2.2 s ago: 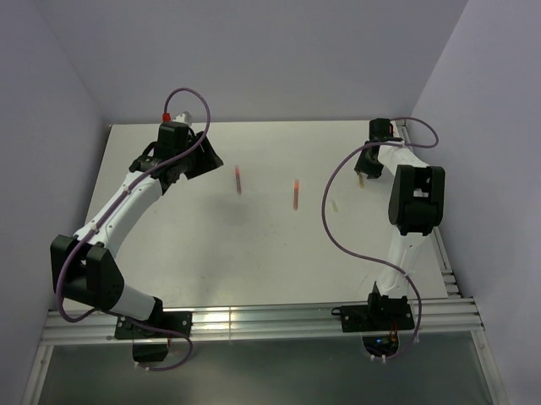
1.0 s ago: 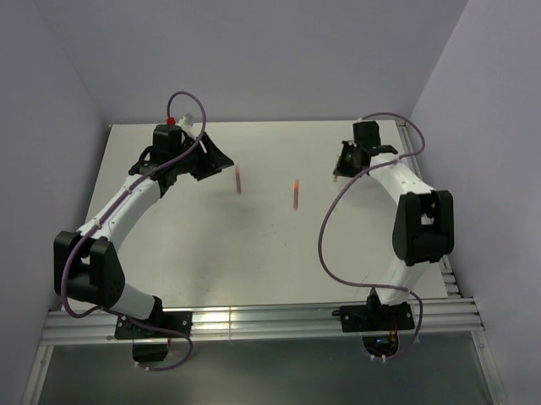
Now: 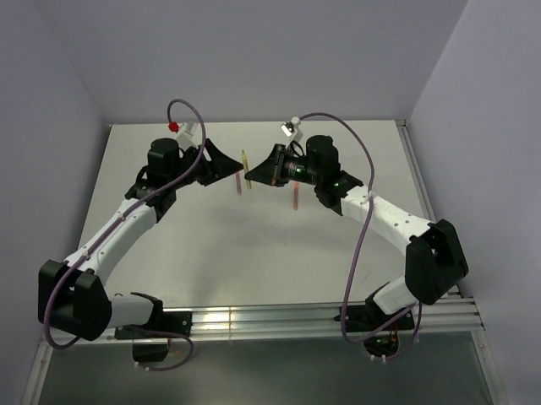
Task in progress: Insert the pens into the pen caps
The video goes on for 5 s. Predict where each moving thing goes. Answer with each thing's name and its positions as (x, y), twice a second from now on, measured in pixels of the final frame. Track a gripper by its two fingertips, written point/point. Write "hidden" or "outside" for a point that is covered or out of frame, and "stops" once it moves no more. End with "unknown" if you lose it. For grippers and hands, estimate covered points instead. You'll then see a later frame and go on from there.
yellow pen: (247, 170) (245, 170) (241, 172) (238, 170) (236, 171) (235, 171) (235, 168) (234, 164) (234, 166) (216, 169) (215, 175)
robot's left gripper: (232, 171)/(243, 166) (232, 165)/(241, 162) (235, 164)/(243, 161) (240, 164)/(241, 164) (238, 165)/(238, 165) (237, 165)/(237, 165) (237, 163)/(240, 162) (239, 165)/(241, 165) (237, 166)/(238, 166) (220, 170)/(221, 169) (219, 177)/(221, 176)
robot's right gripper: (246, 176)/(246, 176) (245, 176)/(245, 176) (240, 179)/(240, 179) (237, 177)/(237, 177) (234, 179)/(236, 179) (234, 189)/(236, 189) (233, 186)/(234, 186) (231, 183)/(232, 183) (232, 184)/(238, 184) (311, 183)/(322, 186) (333, 208)/(341, 210)

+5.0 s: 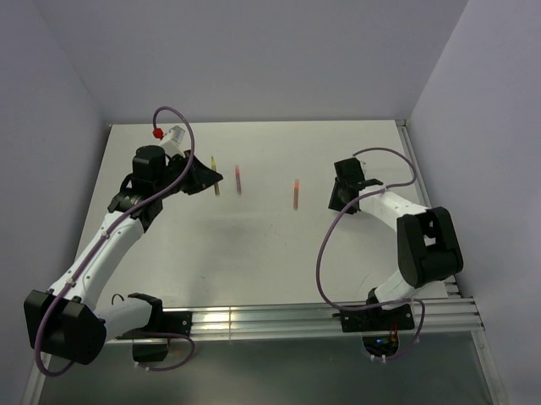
yellow pen: (215, 175) (216, 179) (216, 180) (217, 181) (224, 184) (243, 195) (255, 200) (253, 193) stops
clear pen cap: hidden (335, 206) (335, 206) (333, 206) (330, 200) (310, 178) (275, 156) (263, 160) (259, 161) (255, 163) (255, 162)
robot's left gripper: (219, 177)/(221, 176) (220, 180)/(222, 179) (220, 181)/(222, 180) (221, 182)/(223, 181) (226, 183)/(227, 183) (252, 202)/(254, 203) (260, 200)/(261, 201) (258, 194)/(259, 194) stops
robot's right gripper: (333, 207)/(341, 210) (333, 196)/(340, 198) (332, 204)/(339, 204) (331, 203)/(337, 204) (332, 204)/(333, 204) (310, 157)/(311, 157) (271, 153)/(271, 153) (260, 154)/(261, 154) (259, 154)/(260, 154) (255, 157)/(256, 157) (255, 156)/(256, 156)

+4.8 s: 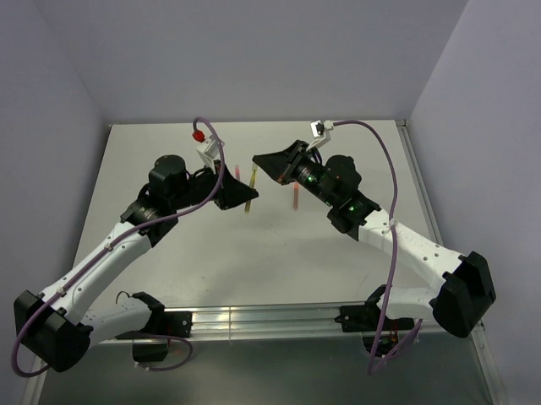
robot's right gripper: (254, 157)/(255, 157) (255, 151)/(256, 151) (256, 150)/(257, 150) (255, 153)/(257, 153) (255, 155)/(256, 155) (252, 158)/(253, 158) (249, 163)/(250, 163) (248, 165)/(249, 165) (247, 167)/(248, 167) (250, 168)/(251, 168) (251, 165)/(253, 164)

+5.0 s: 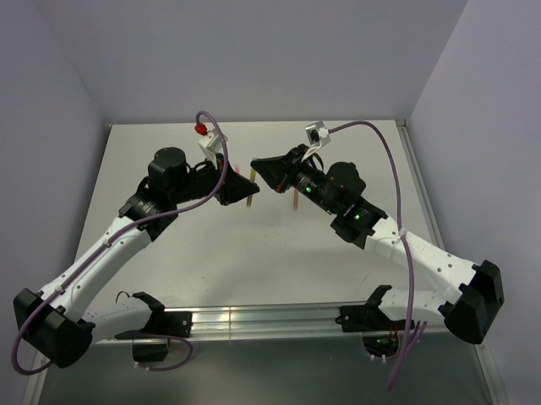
clear pen cap: (254, 165) (252, 167) (252, 168) (252, 164) (253, 167) (254, 171) (256, 170) (259, 164) (261, 164) stops
robot's left gripper: (255, 183)/(257, 184) (254, 186)/(255, 187) (253, 186)/(255, 187) (254, 179)/(256, 180) (250, 169)/(253, 172) (250, 169)/(257, 176) (257, 180)/(262, 186) (261, 188)/(264, 191) (263, 190)/(264, 190) (265, 191)/(266, 192) (268, 194)/(268, 195)

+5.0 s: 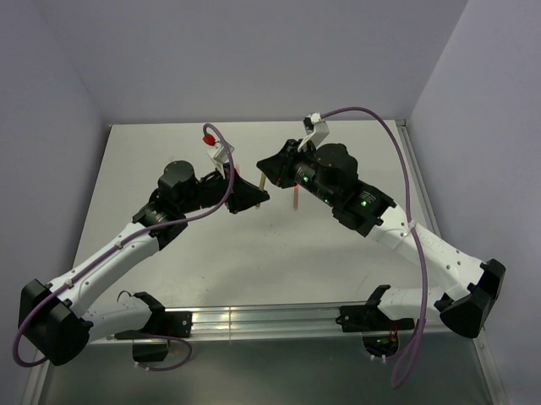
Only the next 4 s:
yellow pen: (261, 186) (264, 181) (266, 180) (275, 176) (284, 172) (293, 169) (309, 190) (317, 202) (315, 203)
clear pen cap: (265, 167) (267, 163) (270, 162) hidden hidden hidden hidden (320, 192) (317, 192)
robot's left gripper: (268, 194)/(268, 195) (269, 189)/(270, 190) (272, 186)/(272, 187) (271, 190)/(272, 191) (272, 186)/(274, 188) (260, 180)/(269, 190) (241, 178)/(255, 185) (235, 179)/(251, 186) (232, 178)/(248, 185)
robot's right gripper: (258, 163)/(261, 163) (260, 160)/(262, 160) (264, 159)/(266, 159) (265, 163)/(267, 163) (267, 155)/(270, 155) (292, 148)/(295, 148) (309, 172)/(311, 173) (315, 181)/(323, 182) (312, 175)/(327, 177)

